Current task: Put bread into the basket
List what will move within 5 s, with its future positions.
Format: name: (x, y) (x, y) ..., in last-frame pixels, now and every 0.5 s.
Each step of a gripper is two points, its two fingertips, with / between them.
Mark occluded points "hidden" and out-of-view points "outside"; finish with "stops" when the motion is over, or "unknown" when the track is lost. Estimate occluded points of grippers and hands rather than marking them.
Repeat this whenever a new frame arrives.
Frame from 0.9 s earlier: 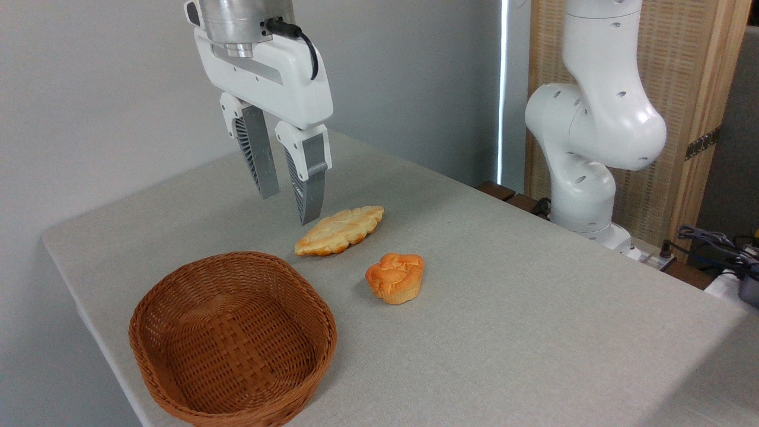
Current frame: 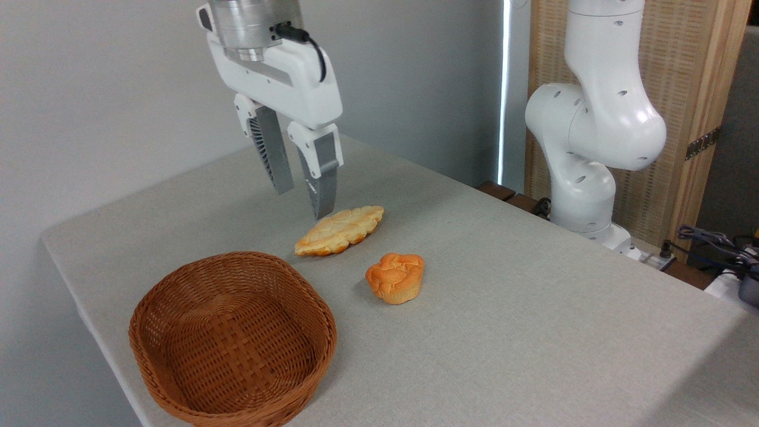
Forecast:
round orange bread roll: (395, 278) (395, 278) (395, 278) (395, 279) (395, 278) (391, 273) (357, 256) (268, 265) (208, 285) (199, 307) (199, 307)
white gripper with gray fingers: (286, 191)/(324, 217) (338, 222)/(378, 248) (378, 244)/(413, 272) (377, 259)/(409, 286) (384, 264)/(402, 280) (381, 259)/(397, 273) (349, 239)/(362, 252) (262, 245)/(275, 260) (205, 255)/(221, 273) (226, 240)/(250, 265) (269, 190)/(304, 218)

